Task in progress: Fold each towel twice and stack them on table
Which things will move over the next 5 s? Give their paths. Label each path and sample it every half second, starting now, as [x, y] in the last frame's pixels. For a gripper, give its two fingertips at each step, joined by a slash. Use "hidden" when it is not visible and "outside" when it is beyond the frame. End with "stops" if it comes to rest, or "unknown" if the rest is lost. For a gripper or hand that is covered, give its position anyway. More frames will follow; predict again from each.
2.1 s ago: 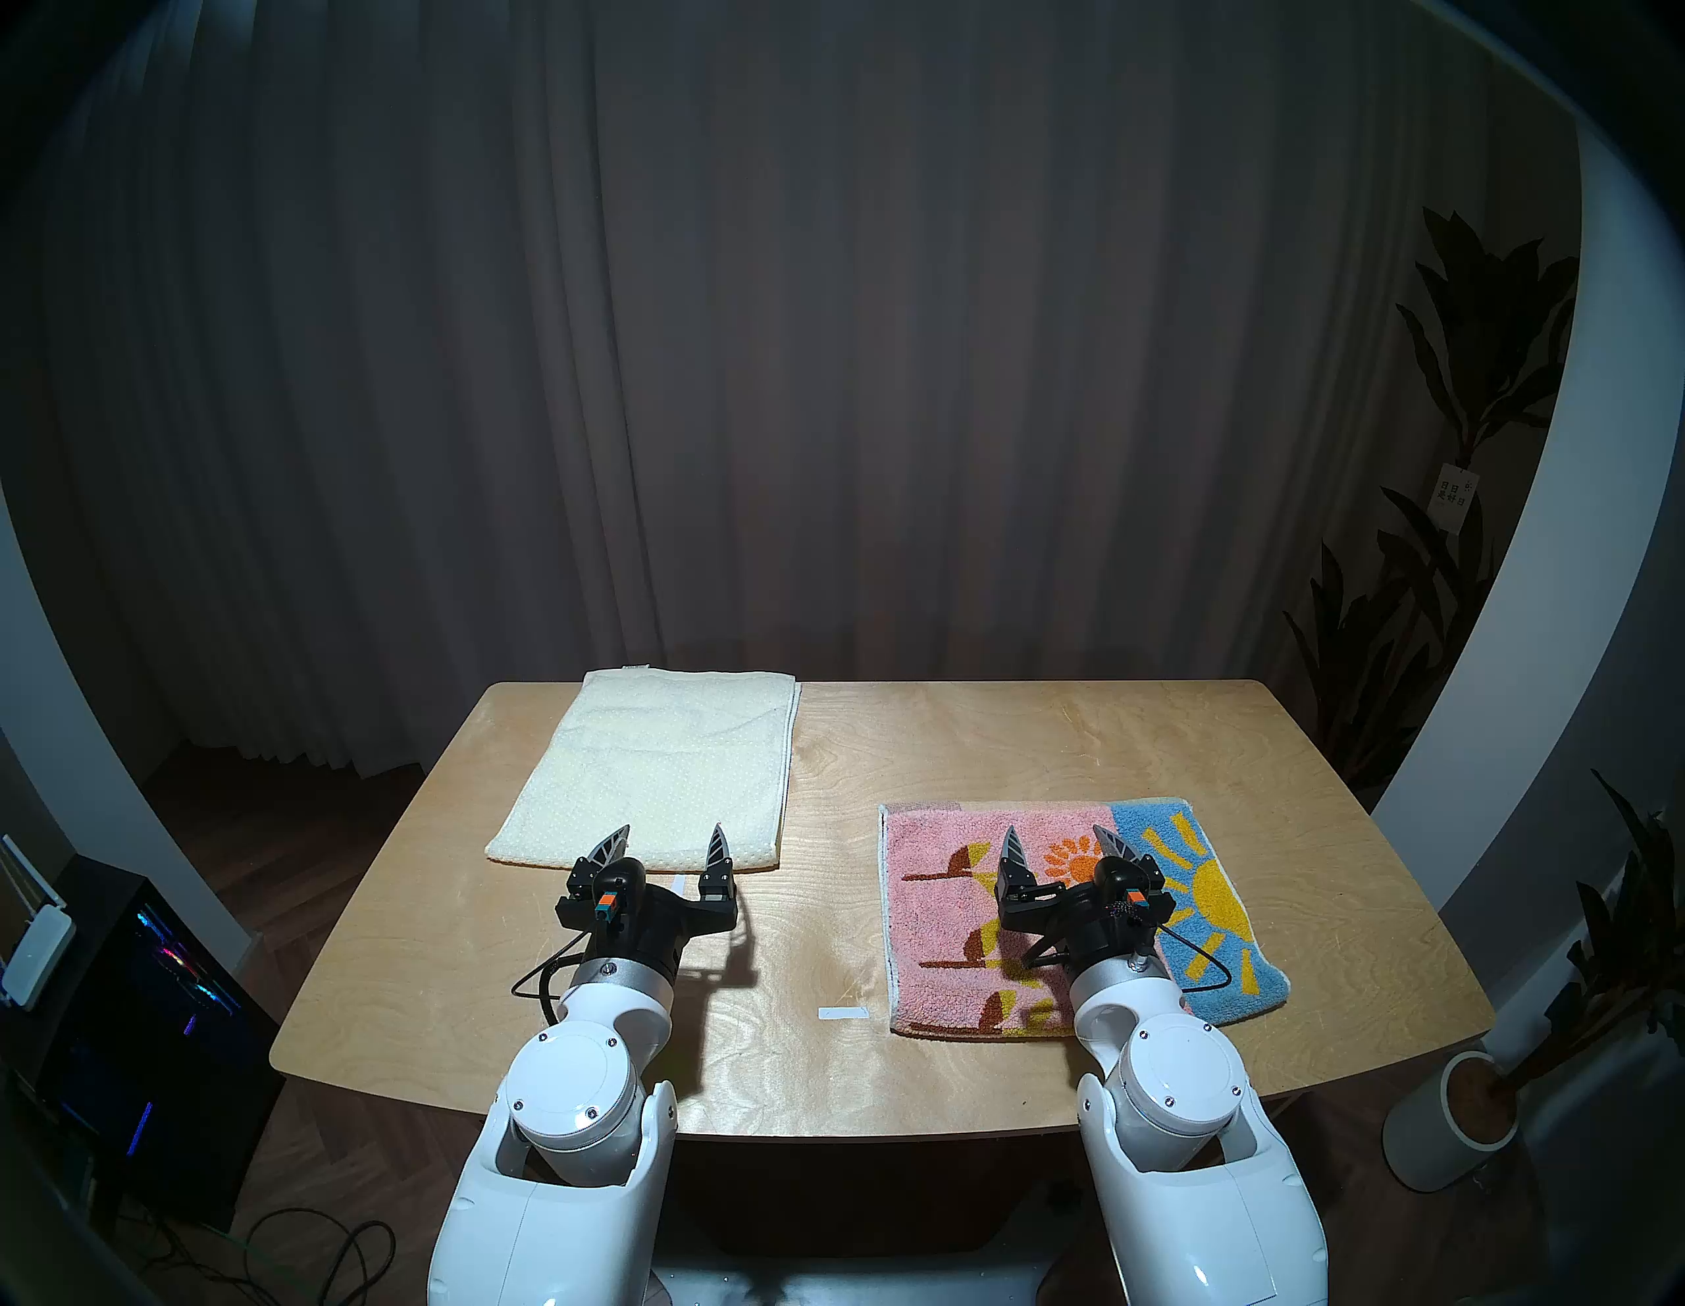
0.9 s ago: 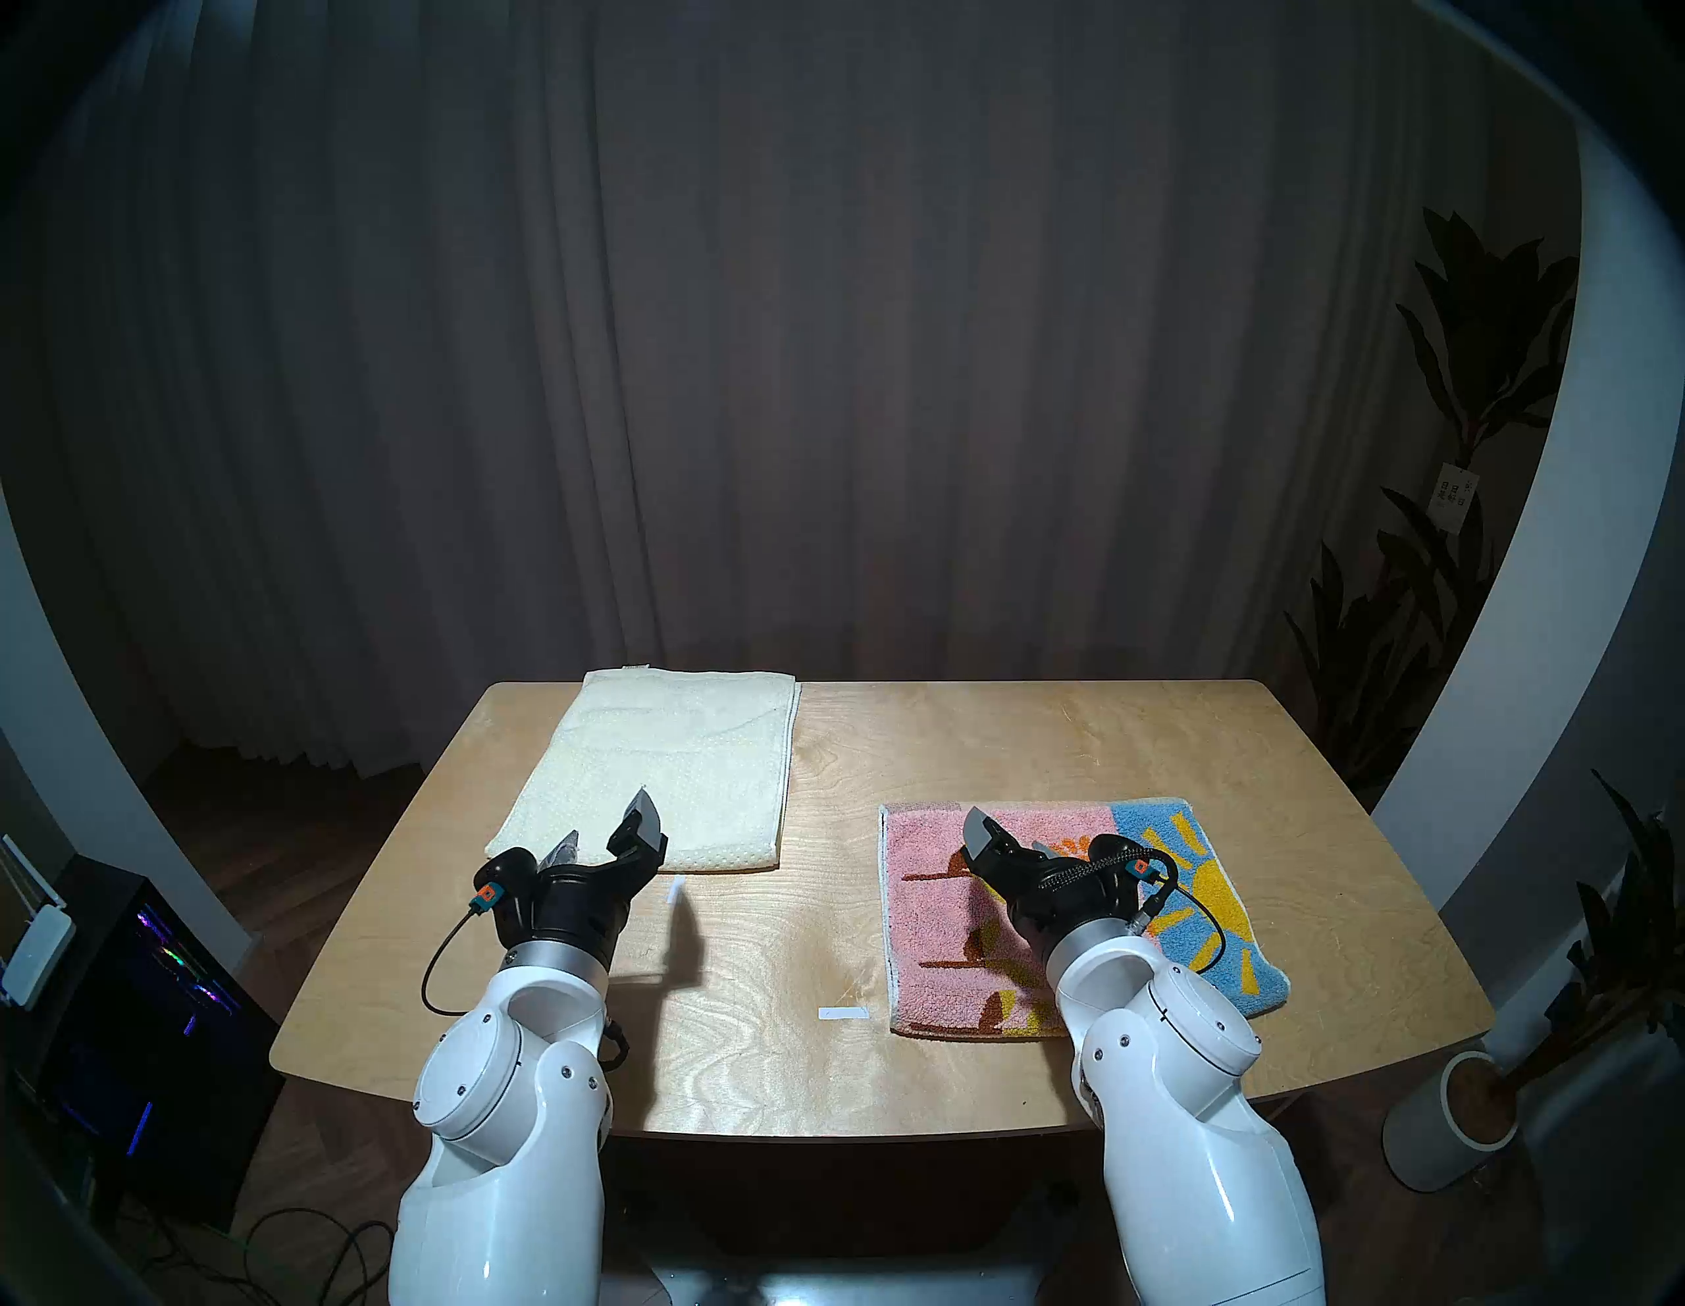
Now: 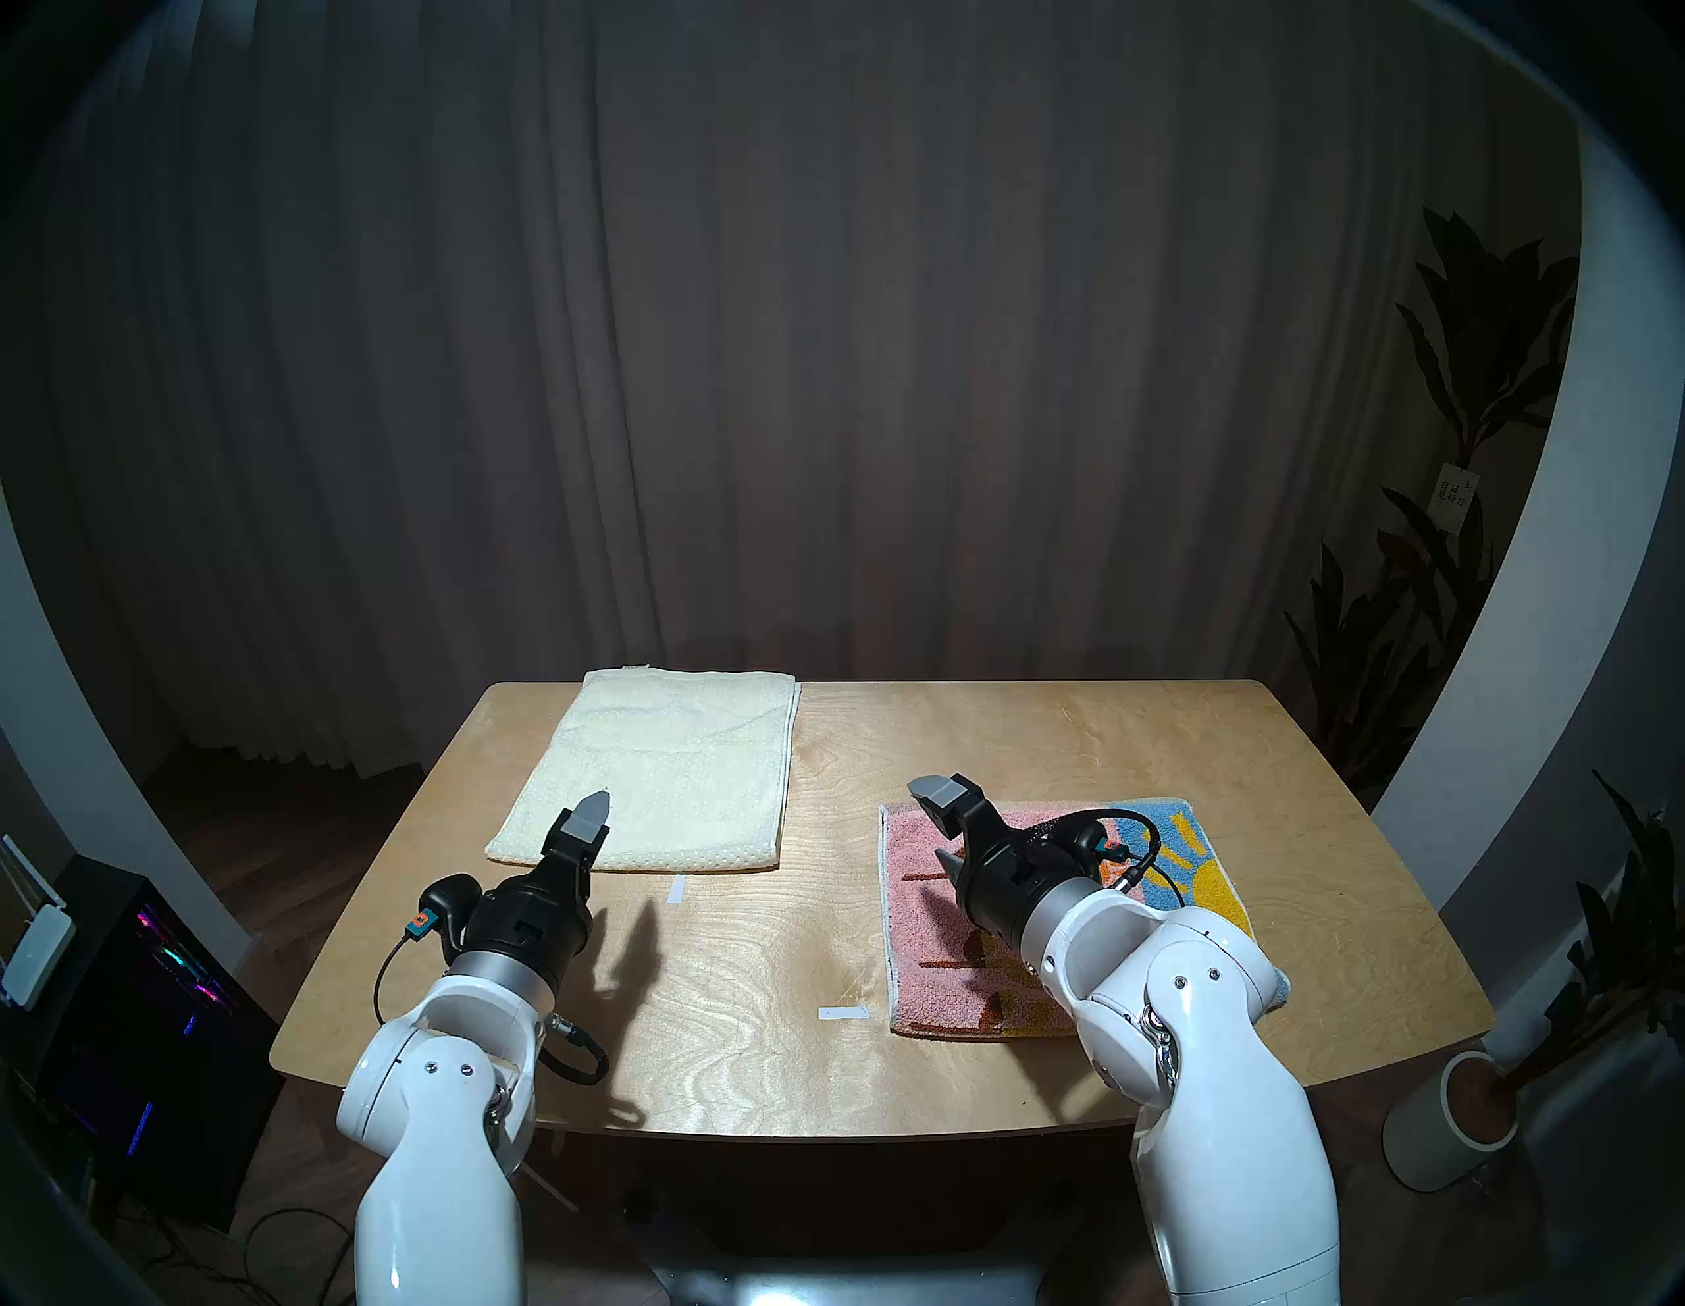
robot's left gripper: [582, 854]/[605, 799] [561, 856]/[566, 794] [560, 865]/[554, 801] [547, 870]/[529, 804] [534, 893]/[515, 825] [525, 896]/[506, 827] [526, 900]/[508, 830] [522, 904]/[512, 834] [519, 891]/[514, 821] [523, 881]/[523, 812] [527, 872]/[530, 805]
robot's right gripper: [932, 851]/[907, 787] [903, 842]/[867, 781] [881, 857]/[851, 789] [823, 885]/[806, 805] [788, 890]/[770, 813] [765, 885]/[744, 813] [759, 899]/[742, 824] [754, 909]/[739, 834] [747, 896]/[733, 822] [745, 880]/[733, 808] [744, 868]/[733, 797]

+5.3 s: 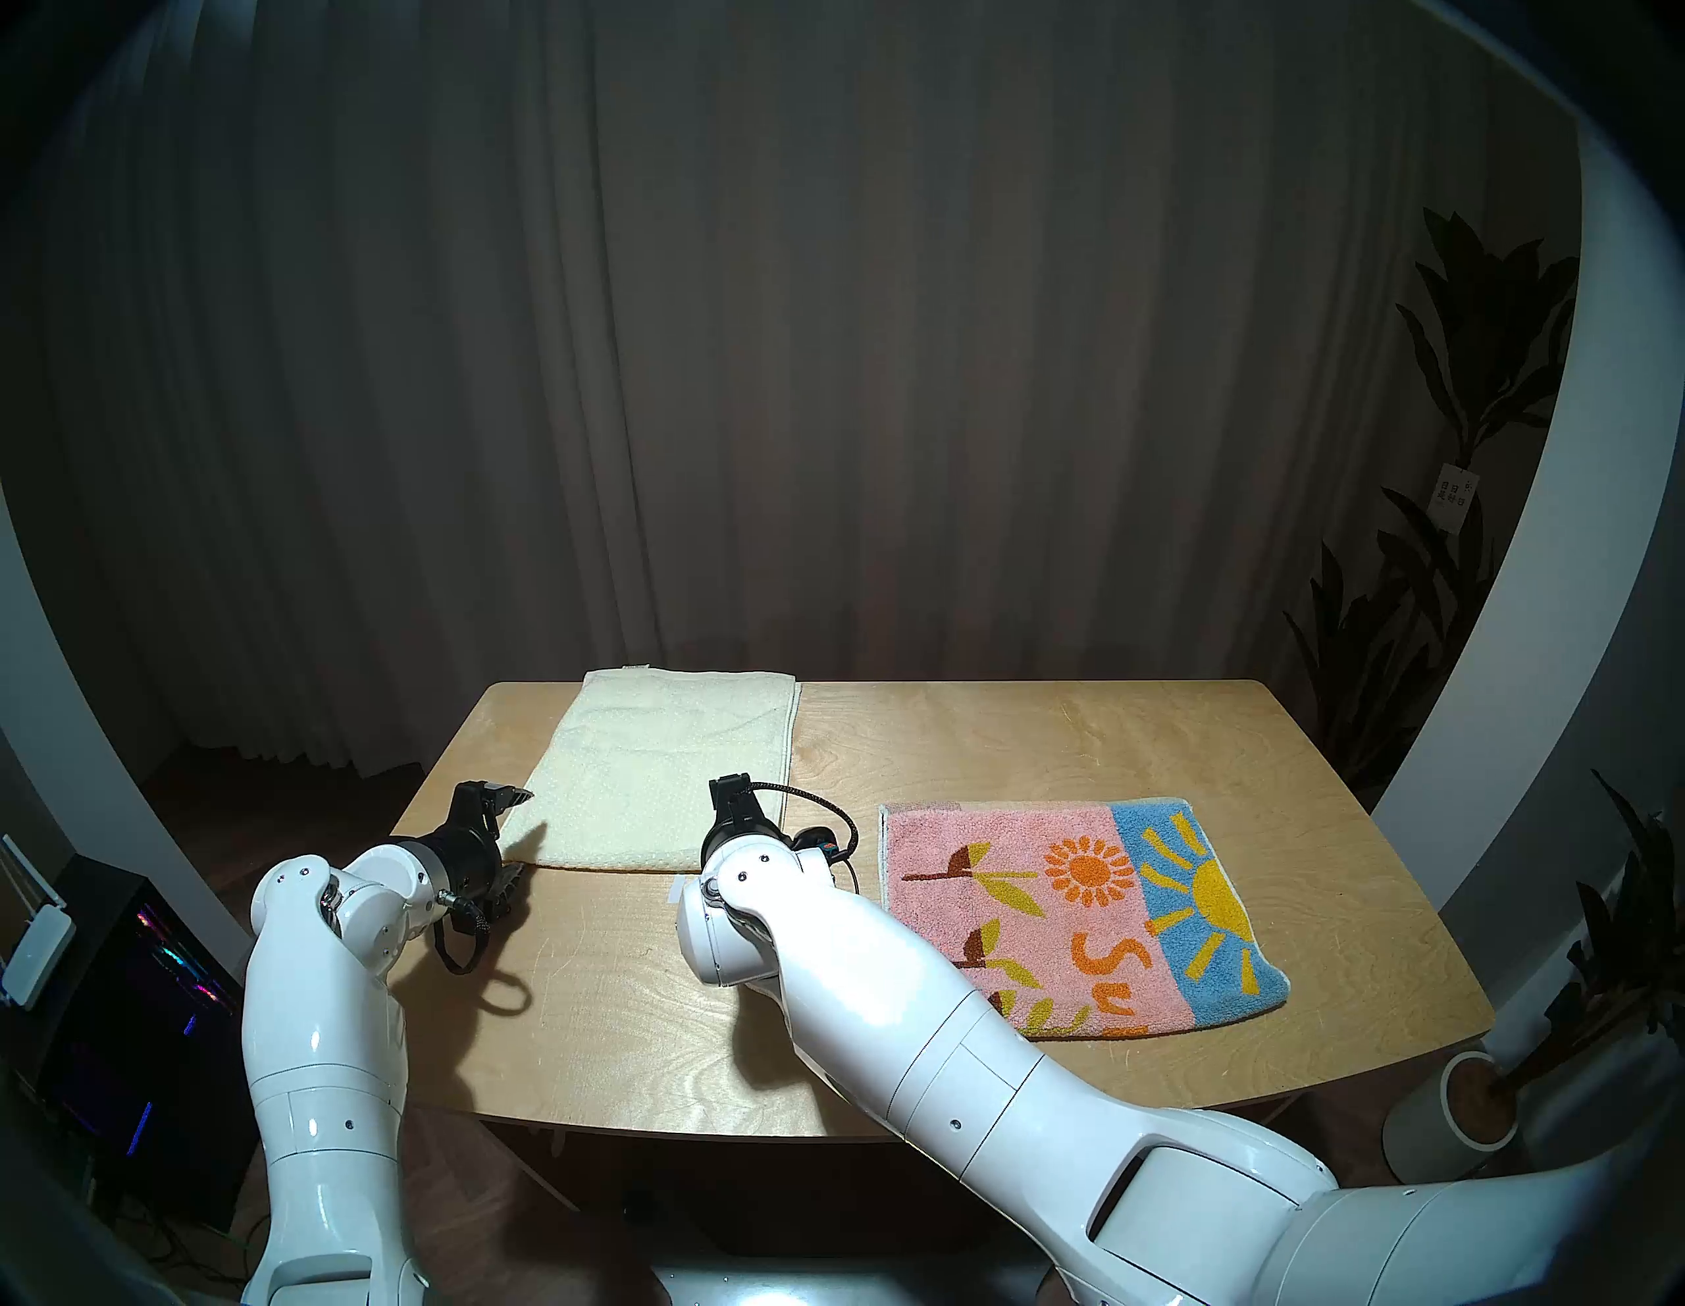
pale yellow towel: [661, 771] [661, 771] [661, 771] [661, 771] [661, 775] [661, 795] [661, 822] [671, 842] [674, 845] [678, 833] [682, 815]
robot's left gripper: [528, 865]/[531, 800] [530, 855]/[535, 792] [532, 860]/[539, 802] [534, 850]/[538, 822] [538, 839]/[538, 837] [533, 876]/[533, 873] [526, 908]/[526, 906] [527, 926]/[527, 923] [531, 939]/[531, 936] [539, 900]/[539, 898] [550, 859]/[550, 857]
robot's right gripper: [739, 865]/[726, 795] [736, 863]/[723, 797] [737, 858]/[730, 825] [733, 842]/[733, 840] [740, 844]/[740, 842] [742, 874]/[742, 871] [749, 909]/[748, 906] [760, 942]/[759, 939] [772, 943]/[771, 940] [777, 921]/[776, 918] [789, 874]/[788, 871]

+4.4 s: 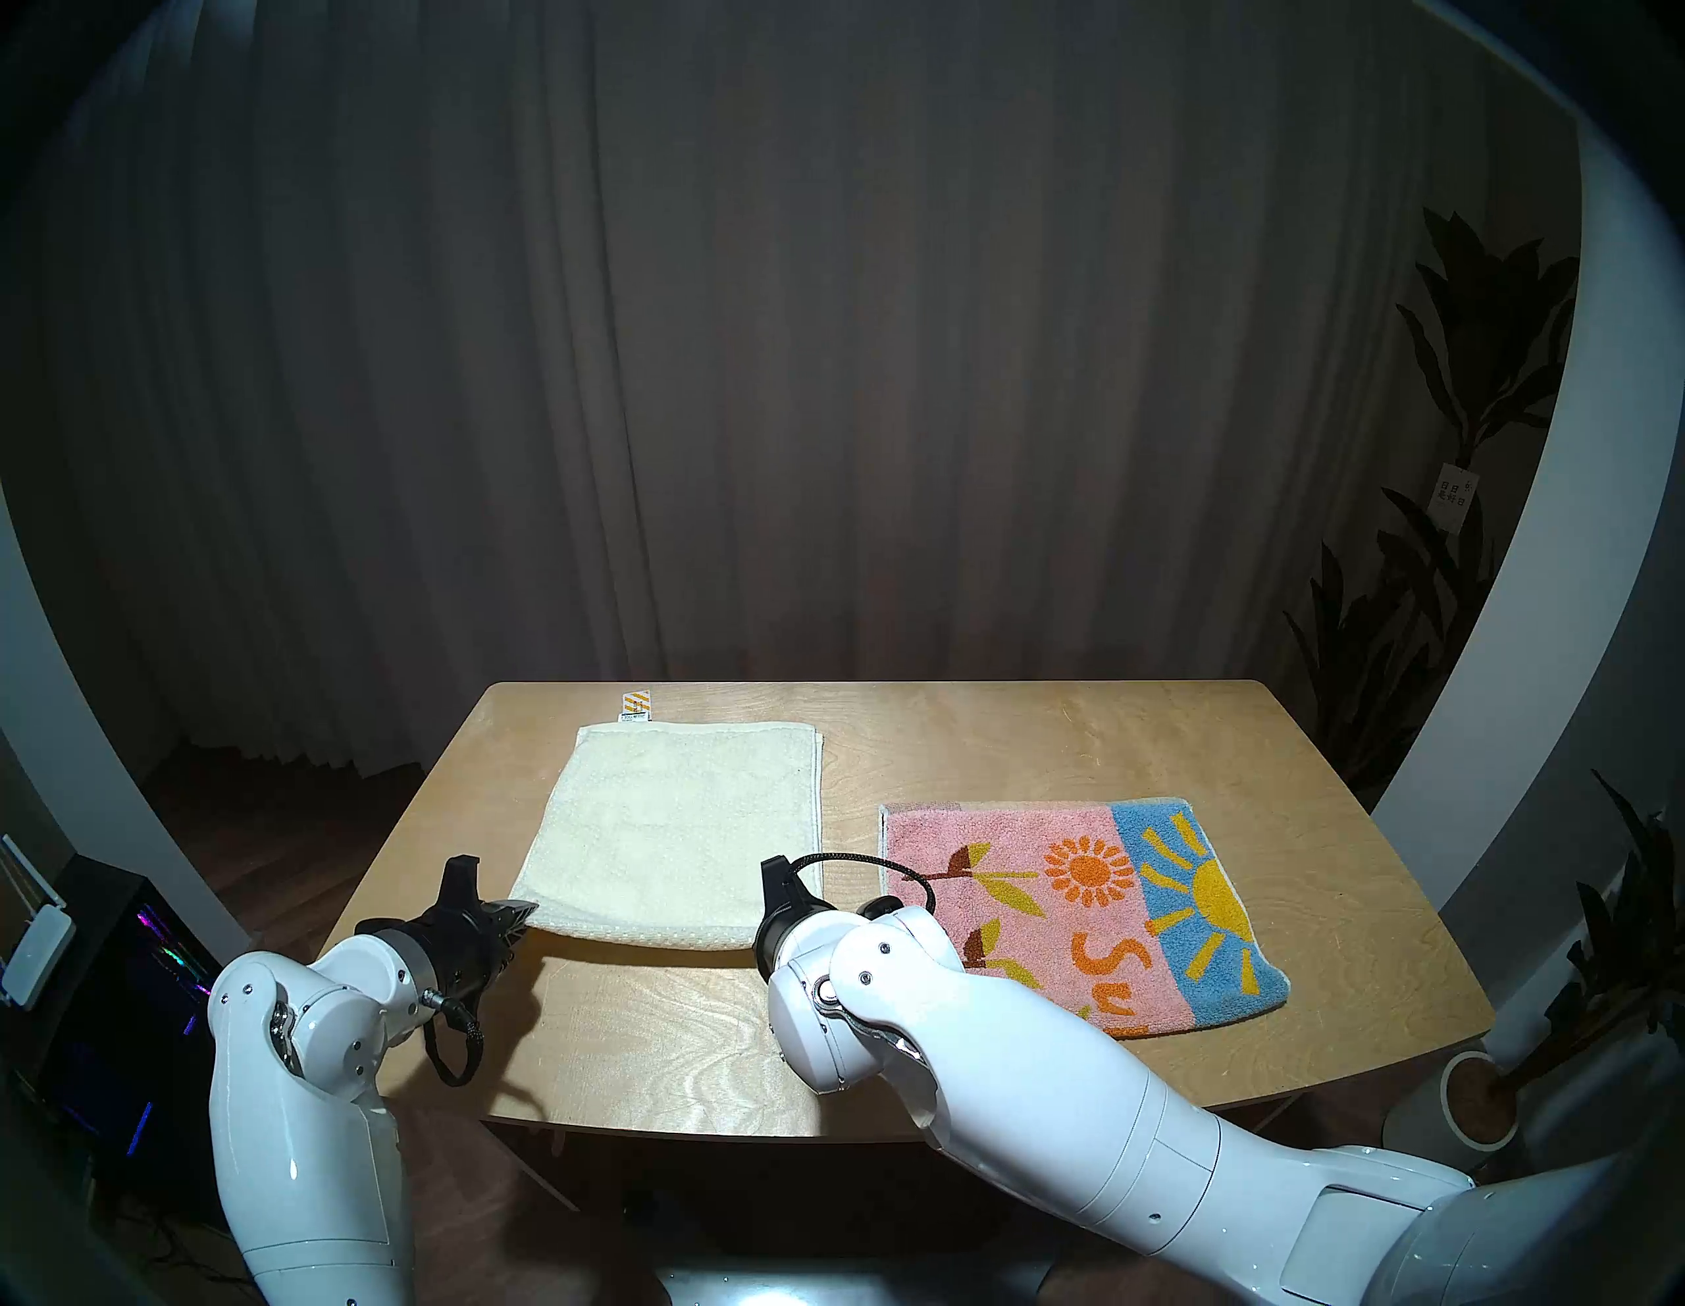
pale yellow towel: [677, 837] [682, 816] [682, 809] [682, 803] [682, 793] [682, 787] [682, 782] stops
robot's left gripper: [535, 911]/[536, 909] [549, 867]/[549, 865] [554, 838]/[555, 836] [558, 804]/[558, 803] [570, 771]/[570, 769] [575, 755]/[575, 753] [578, 742]/[579, 740] [586, 738]/[587, 736] stops
robot's right gripper: [775, 927]/[775, 925] [786, 883]/[785, 881] [792, 852]/[791, 849] [786, 815]/[786, 813] [790, 786]/[789, 783] [787, 758]/[787, 755] [785, 743]/[785, 741] stops

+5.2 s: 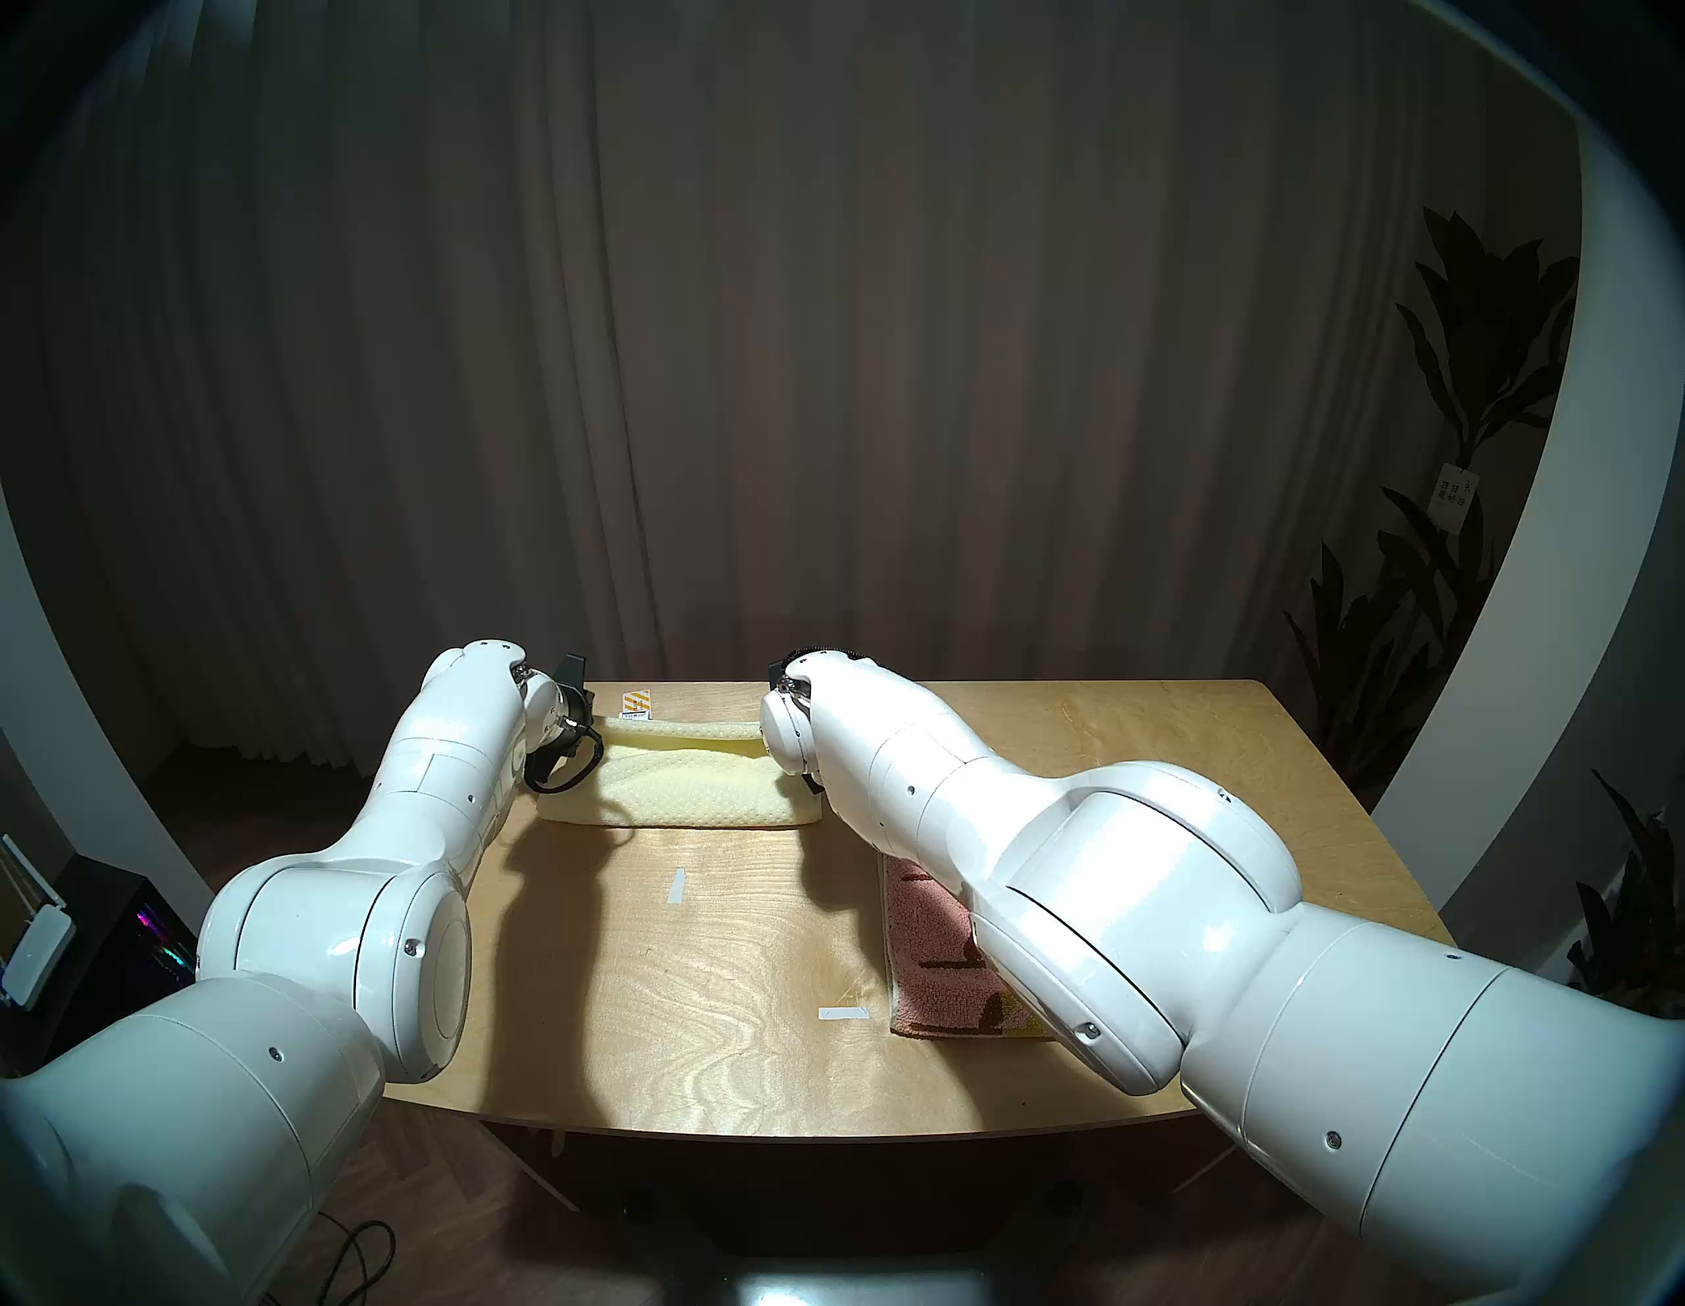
robot's left gripper: [585, 725]/[586, 721] [560, 734]/[580, 677] [556, 720]/[576, 663] [554, 684]/[572, 627] [555, 701]/[581, 648] [553, 708]/[586, 659] [552, 703]/[590, 658] [551, 723]/[595, 684] [549, 737]/[597, 703] [536, 721]/[588, 691] [531, 716]/[586, 689]
robot's right gripper: [783, 732]/[780, 723] [787, 716]/[783, 703] [784, 696]/[778, 677] [789, 682]/[776, 644] [832, 673]/[804, 618] [885, 679]/[850, 630] [912, 682]/[871, 640] [934, 675]/[888, 640] [949, 674]/[899, 646] [959, 672]/[906, 653] [967, 668]/[912, 655]

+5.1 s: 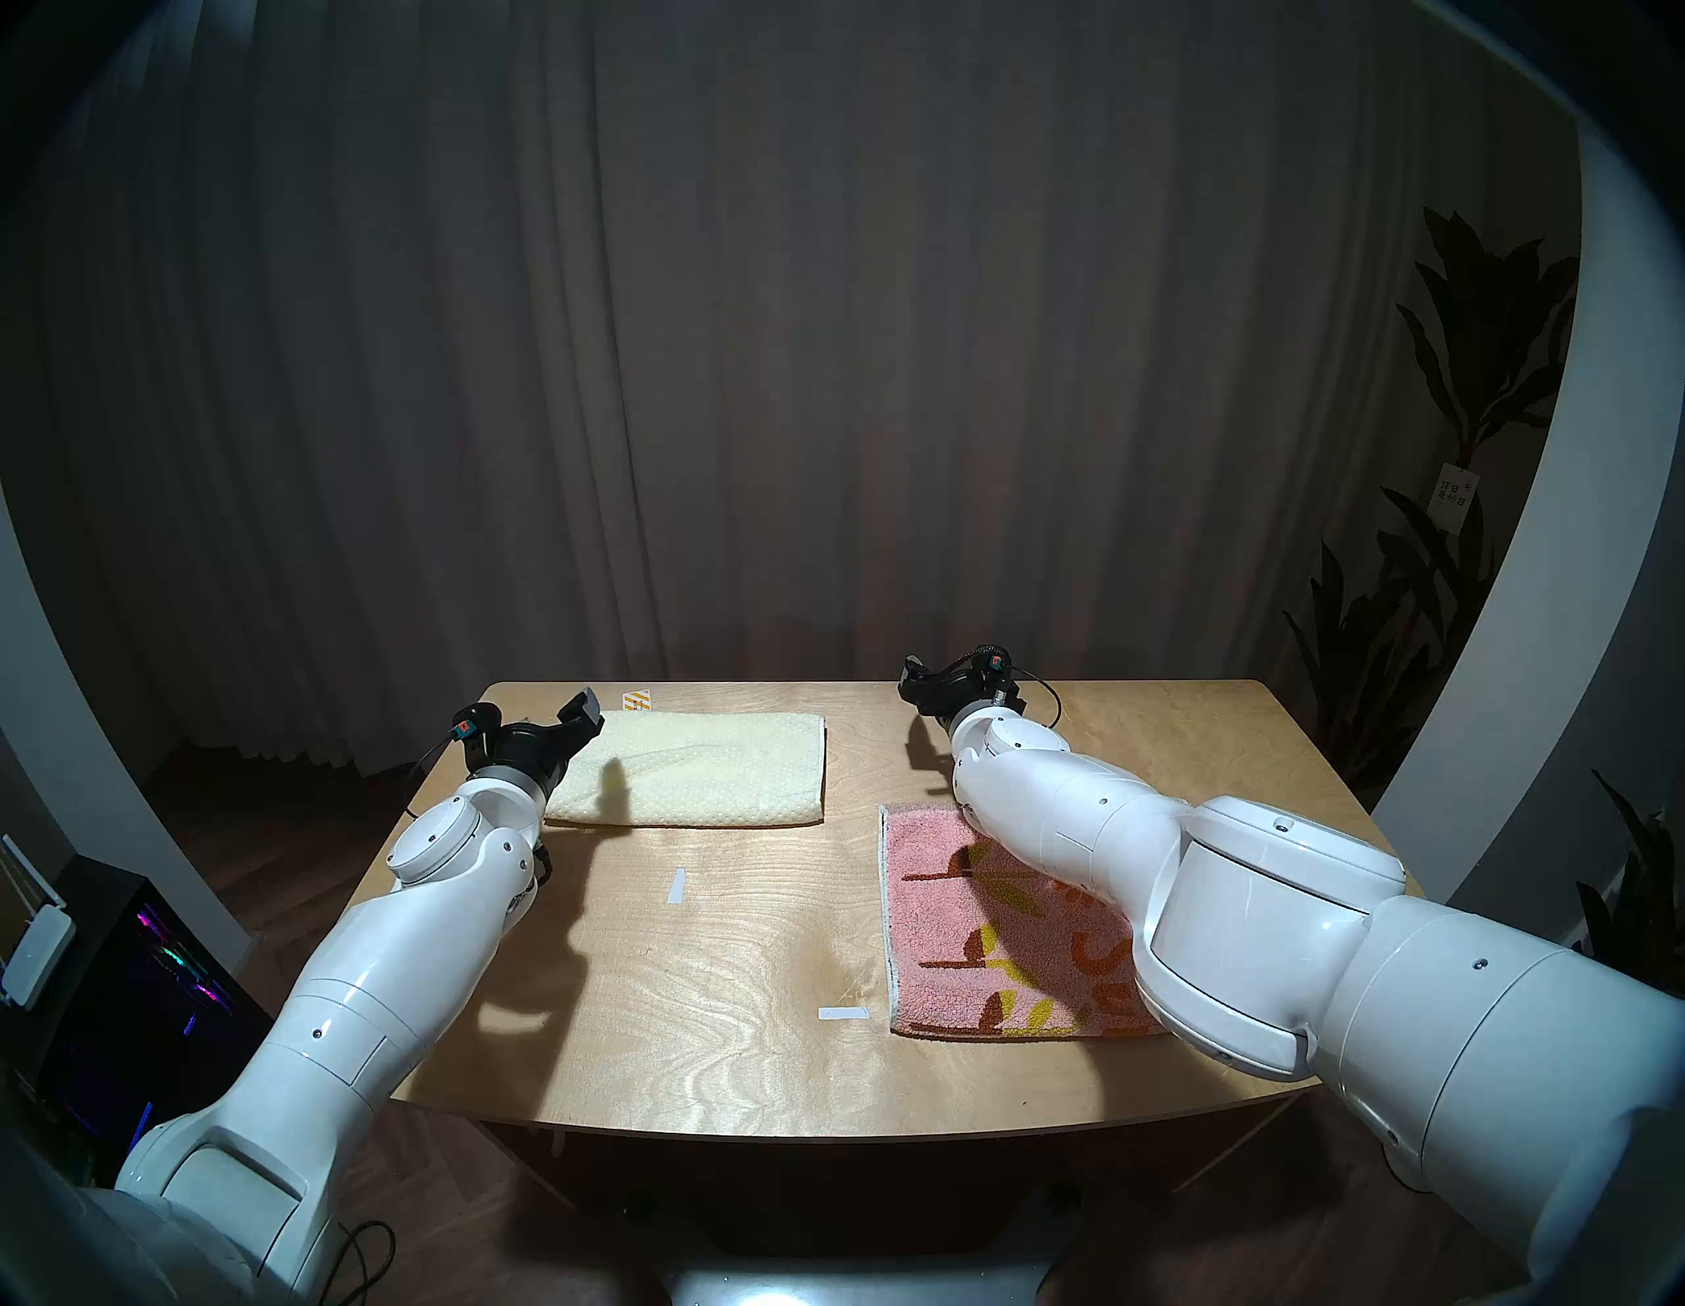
robot's left gripper: [532, 717]/[587, 690] [539, 738]/[591, 707] [543, 761]/[587, 721] [541, 778]/[573, 728] [539, 809]/[560, 752] [535, 832]/[545, 770] [533, 848]/[536, 784] [531, 856]/[529, 790] [543, 859]/[539, 792] [550, 856]/[547, 788] [554, 859]/[553, 791]
robot's right gripper: [967, 667]/[911, 656] [961, 664]/[905, 660] [960, 663]/[903, 667] [973, 647]/[916, 656] [971, 625]/[914, 637] [983, 634]/[927, 648] [985, 636]/[929, 650] [984, 614]/[928, 628] [1006, 636]/[951, 650] [1023, 610]/[968, 623] [1029, 606]/[976, 618]

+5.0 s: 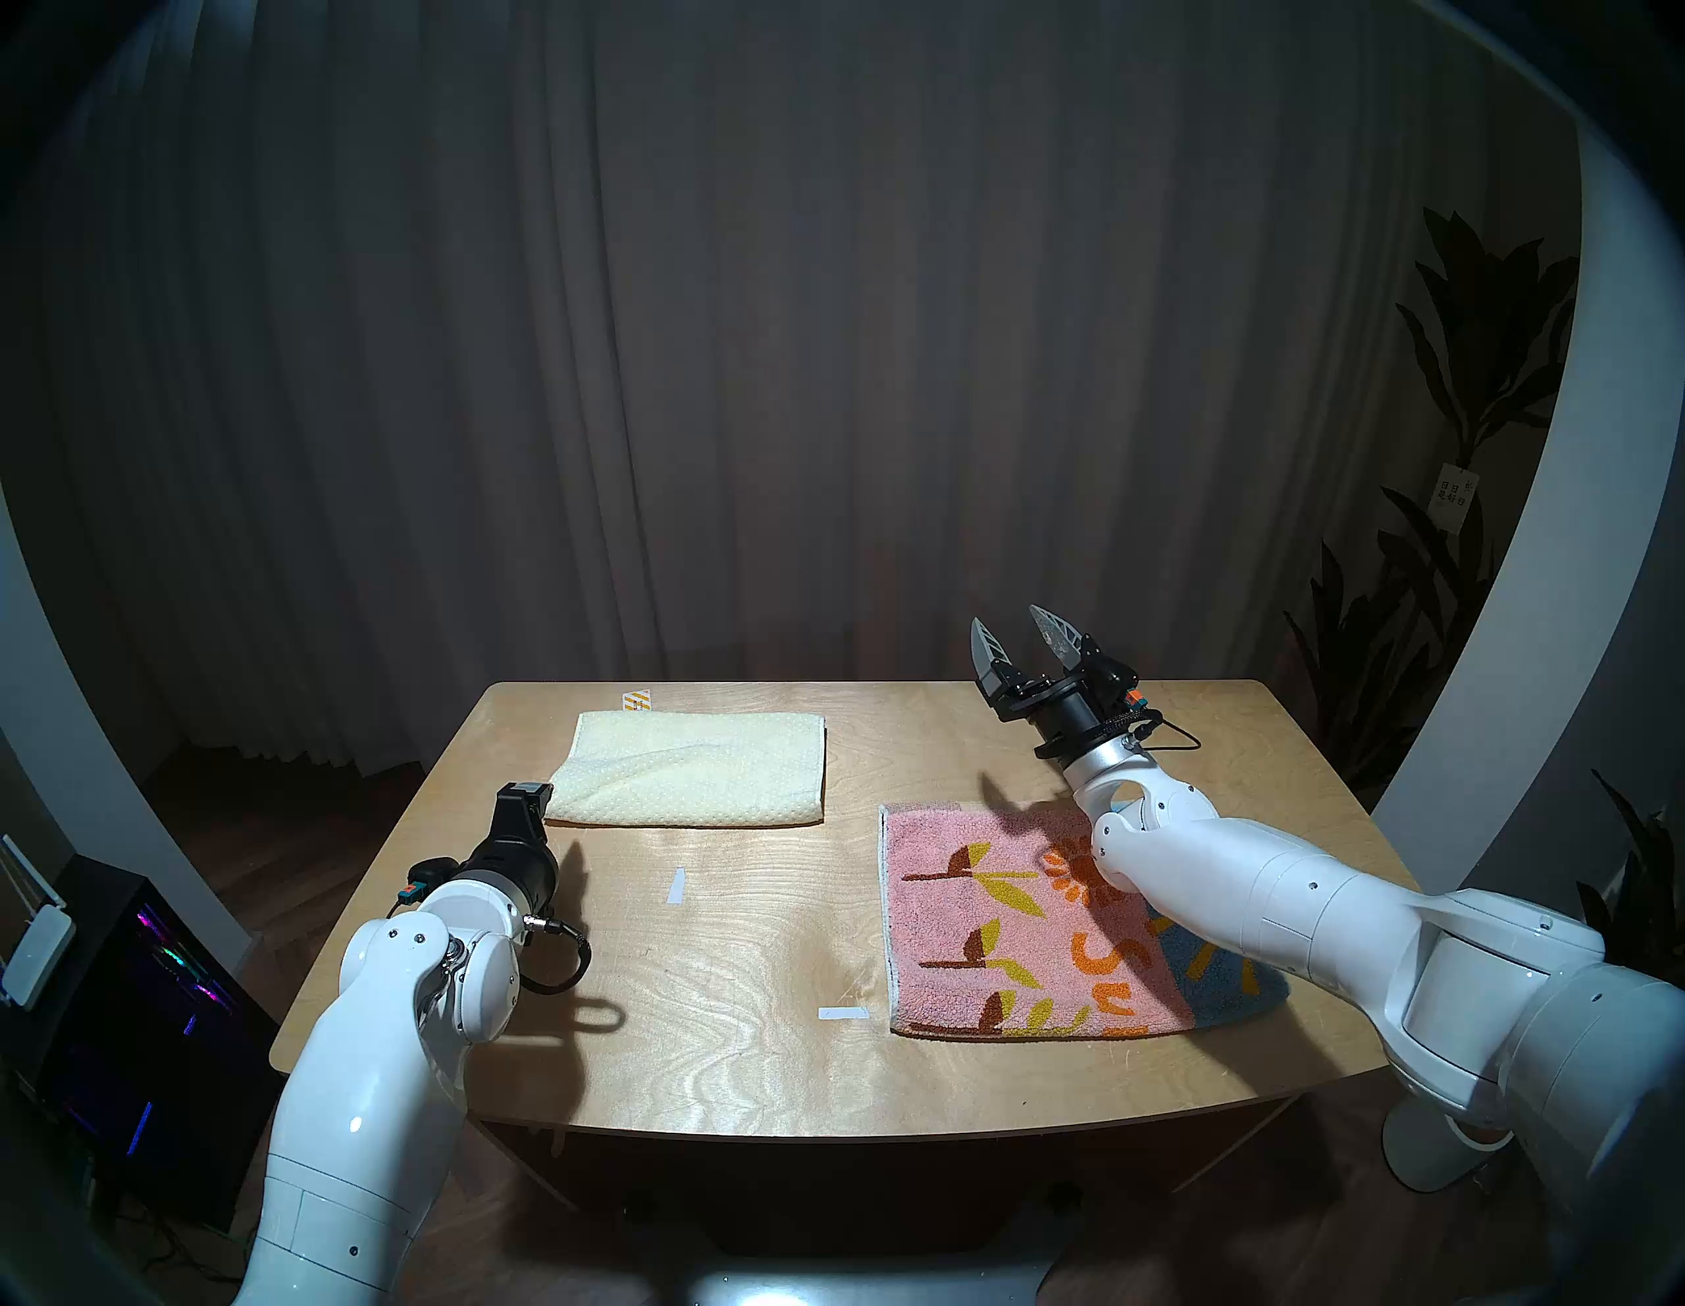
robot's left gripper: [554, 859]/[553, 791] [559, 854]/[561, 785] [562, 857]/[566, 789] [561, 850]/[569, 783] [563, 837]/[576, 772] [566, 821]/[582, 759] [575, 798]/[592, 739] [580, 797]/[597, 744] [583, 800]/[596, 763] [580, 800]/[582, 795] [555, 810]/[556, 806]
robot's right gripper: [1029, 606]/[976, 618] [1034, 642]/[984, 648] [1032, 639]/[984, 640] [1039, 652]/[993, 648] [1052, 671]/[1006, 662] [1078, 690]/[1028, 674] [1118, 686]/[1064, 661] [1151, 693]/[1093, 661] [1158, 690]/[1098, 660] [1163, 692]/[1103, 667] [1150, 699]/[1091, 674]

